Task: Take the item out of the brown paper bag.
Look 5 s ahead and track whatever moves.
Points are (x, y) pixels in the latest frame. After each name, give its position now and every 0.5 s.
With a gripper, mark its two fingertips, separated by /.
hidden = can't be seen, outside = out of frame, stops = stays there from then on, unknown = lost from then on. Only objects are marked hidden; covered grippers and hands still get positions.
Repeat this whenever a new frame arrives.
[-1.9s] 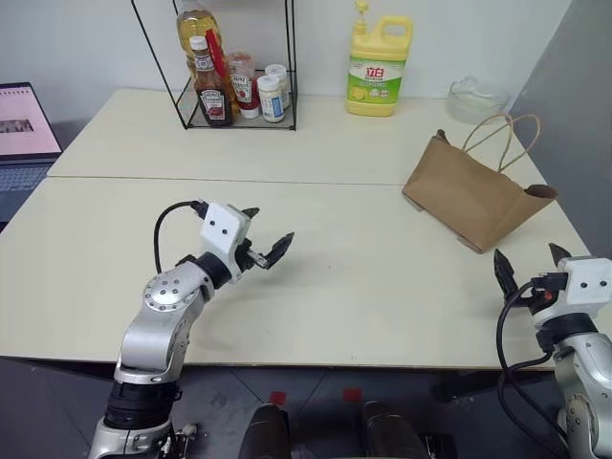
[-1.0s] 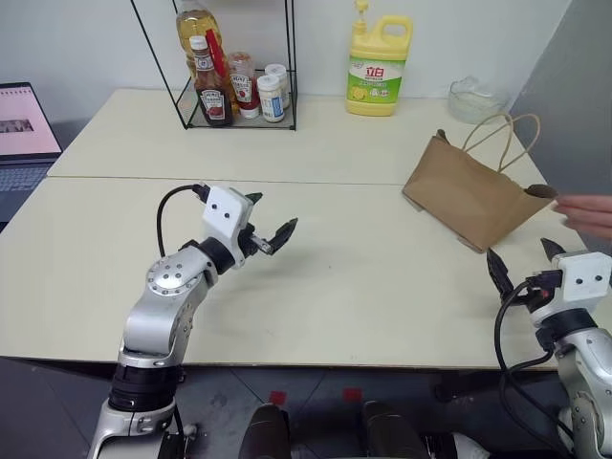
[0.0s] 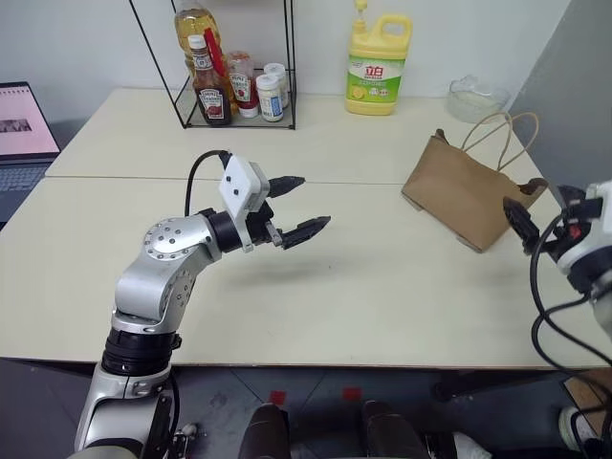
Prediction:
brown paper bag: (475, 191) (475, 191) (475, 191) (475, 191) (463, 183) (442, 168) (392, 160) (336, 168) (326, 180) (334, 187) (340, 188)
left gripper: (305, 179)/(331, 217) (309, 176)/(335, 216) (311, 176)/(336, 216) (313, 177)/(338, 218) (302, 187)/(328, 225) (282, 203)/(309, 236) (258, 215)/(287, 243) (246, 218)/(276, 245) (248, 215)/(278, 241) (255, 211)/(285, 238) (265, 190)/(296, 221)
right gripper: (504, 197)/(558, 186) (487, 172)/(535, 158) (498, 141)/(535, 131) (506, 129)/(522, 124) (491, 111)/(498, 107) (465, 86)/(471, 83) (395, 68)/(400, 65) (326, 72)/(330, 68) (316, 92)/(323, 83) (338, 115)/(353, 93) (363, 171)/(383, 135)

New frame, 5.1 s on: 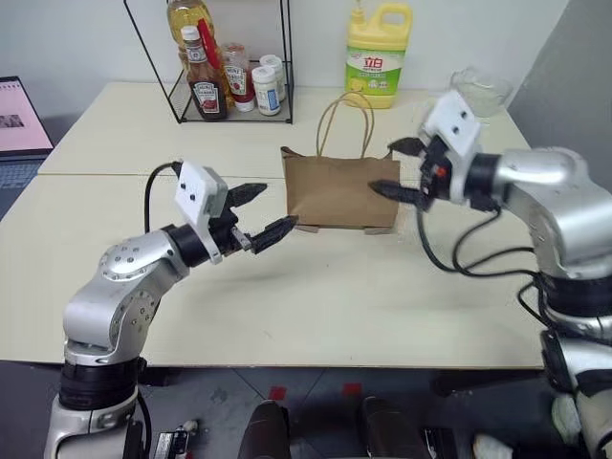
brown paper bag: (341, 188) (349, 189) (347, 189) (346, 195) (344, 202) (343, 212) (343, 235) (344, 253) stops
left gripper: (267, 186)/(298, 217) (288, 106)/(291, 110) (286, 124)/(290, 127) (305, 151)/(308, 155) (311, 171)/(313, 174) (304, 198)/(306, 202) (294, 244)/(294, 248) (276, 268)/(276, 272) (276, 270)/(269, 283) (313, 271)/(296, 298) (340, 295)/(319, 317)
right gripper: (368, 184)/(388, 145) (386, 236)/(413, 200) (409, 246)/(442, 213) (418, 245)/(452, 209) (427, 238)/(462, 199) (429, 254)/(461, 214) (425, 274)/(454, 232) (424, 284)/(451, 242) (414, 307)/(438, 264) (396, 335)/(415, 289) (394, 353)/(412, 306)

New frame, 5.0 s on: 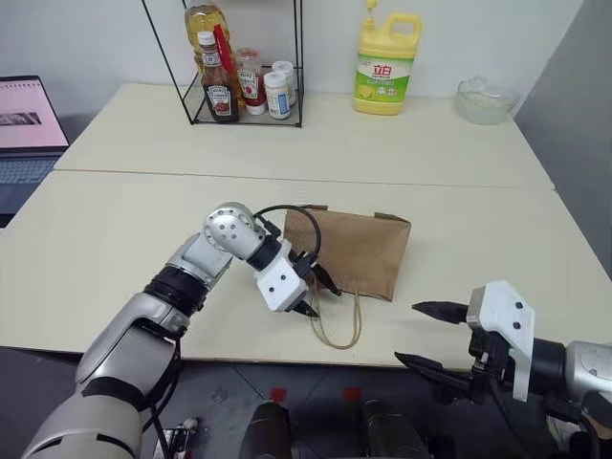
left gripper: (340, 295)/(319, 317) (338, 298)/(316, 318) (341, 293)/(319, 313) (343, 297)/(318, 316) (344, 301)/(318, 318) (347, 294)/(331, 305) (351, 284)/(348, 288) (349, 286)/(346, 290) (348, 280)/(345, 284) stops
right gripper: (394, 353)/(412, 306) (396, 360)/(413, 312) (398, 359)/(416, 311) (397, 356)/(415, 308) (397, 353)/(415, 306) (397, 369)/(407, 318) (398, 388)/(398, 334) (368, 374)/(360, 326) (355, 365)/(341, 323) (358, 369)/(347, 328) (344, 361)/(341, 315)

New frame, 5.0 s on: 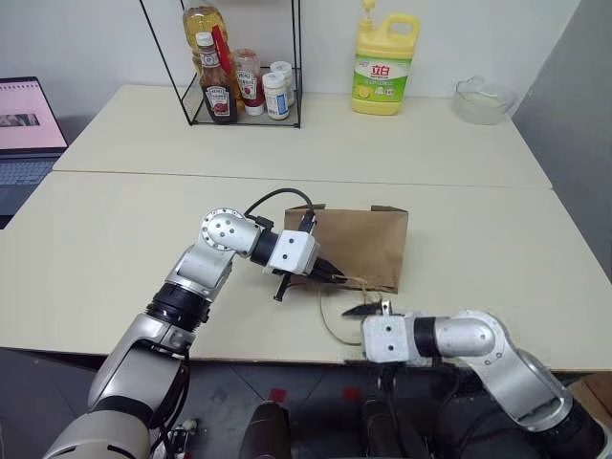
brown paper bag: (346, 250) (346, 250) (346, 247) (350, 236) (350, 234) (350, 232) stops
left gripper: (347, 278)/(344, 282) (348, 279)/(345, 283) (346, 278)/(344, 282) (354, 230)/(353, 234) (362, 192)/(361, 196) (366, 149)/(365, 153) (375, 157)/(374, 161) (373, 161)/(372, 165) (374, 151)/(373, 155) stops
right gripper: (344, 361)/(341, 315) (344, 349)/(342, 304) (340, 335)/(340, 329) (343, 334)/(343, 330) (345, 335)/(345, 331) (345, 336)/(345, 332) (355, 342)/(355, 315) (359, 321)/(365, 274) (338, 259)/(356, 228) (342, 255)/(354, 224) (342, 258)/(345, 220)

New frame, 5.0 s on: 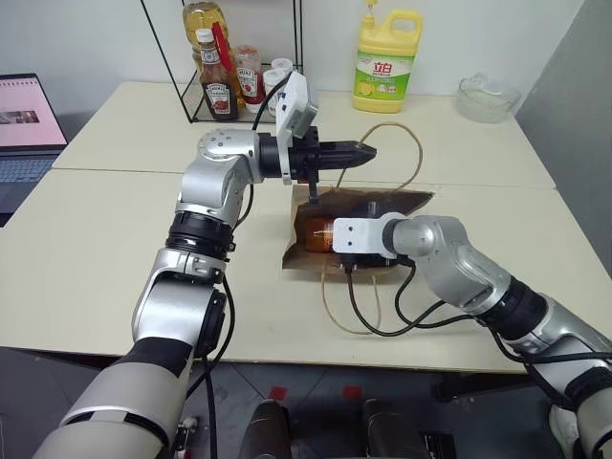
orange soda bottle: (348, 236) (348, 236) (348, 236) (348, 236) (348, 236) (348, 240) (347, 246) (340, 242) (338, 222) (336, 202) (406, 137)
right gripper: (342, 258)/(345, 220) (338, 259)/(338, 221) (339, 257)/(339, 222) (344, 254)/(344, 223) (349, 251)/(349, 224) (351, 255)/(352, 229) (353, 261)/(354, 233) (350, 260)/(352, 230) (346, 252)/(355, 213) (342, 245)/(357, 196) (397, 190)/(420, 147)

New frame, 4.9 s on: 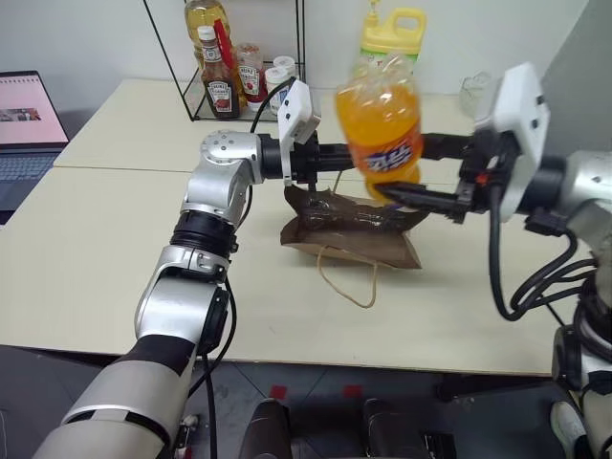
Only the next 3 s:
brown paper bag: (352, 228) (353, 229) (351, 227) (352, 227) (353, 218) (355, 205) (353, 202)
orange soda bottle: (382, 134) (500, 151) (490, 250) (478, 248) stops
left gripper: (371, 153)/(370, 157) (371, 155)/(370, 159) (373, 156)/(372, 160) (372, 155)/(371, 159) (363, 140)/(363, 144) (350, 124)/(363, 146) (311, 117)/(330, 150)
right gripper: (374, 187)/(397, 143) (489, 200)/(512, 163) (501, 265)/(506, 238) (484, 271)/(495, 231) (442, 261)/(465, 210) (423, 257)/(452, 208) (421, 256)/(453, 211)

